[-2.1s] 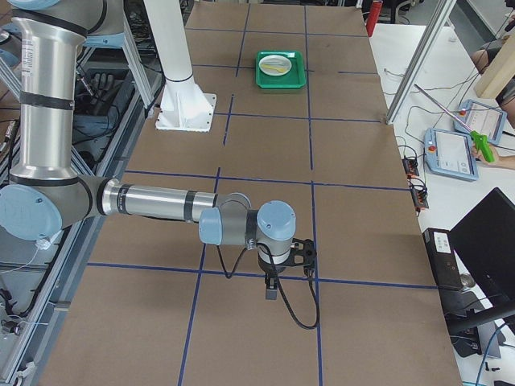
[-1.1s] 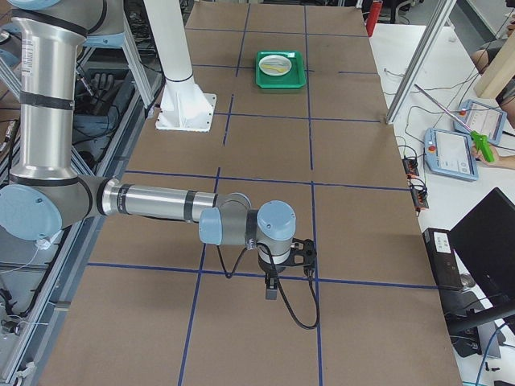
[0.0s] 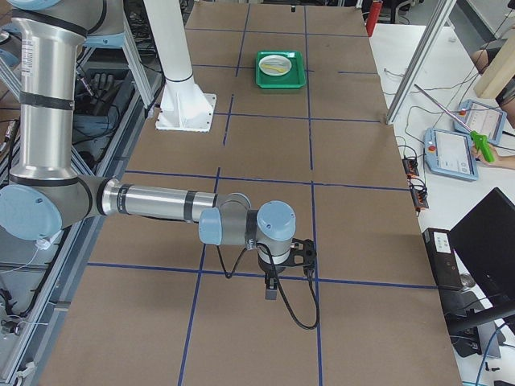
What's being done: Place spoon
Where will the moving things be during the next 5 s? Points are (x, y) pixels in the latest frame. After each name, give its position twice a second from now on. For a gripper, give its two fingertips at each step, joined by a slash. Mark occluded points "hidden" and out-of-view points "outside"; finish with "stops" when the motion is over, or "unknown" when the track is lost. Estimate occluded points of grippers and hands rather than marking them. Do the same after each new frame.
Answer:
yellow plastic spoon: (274, 68) (274, 68) (274, 68) (274, 68) (274, 68) (274, 68) (274, 68) (274, 68) (274, 65) (274, 61) (274, 57)
right gripper: (293, 12)/(293, 9) (289, 36)/(289, 32) (285, 59)/(285, 55) (282, 63)/(282, 59) (280, 68)/(280, 64) (278, 70)/(278, 66) (277, 70)/(278, 67) (276, 71)/(277, 68) (276, 68)/(276, 65) (276, 63)/(276, 61) (275, 59)/(275, 57)

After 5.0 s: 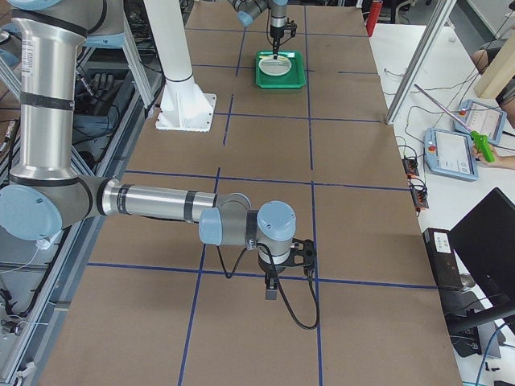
yellow plastic spoon: (274, 57) (278, 53) (278, 61) (277, 70) (277, 77) (277, 79) stops
right gripper: (275, 59)/(275, 57) (280, 54)/(280, 53) (280, 62)/(280, 61) (280, 72)/(280, 70) (280, 77)/(280, 75) (281, 74)/(281, 71) (282, 71)/(282, 68) (287, 62)/(287, 58) (294, 38)/(294, 34) (298, 15)/(298, 12) outside

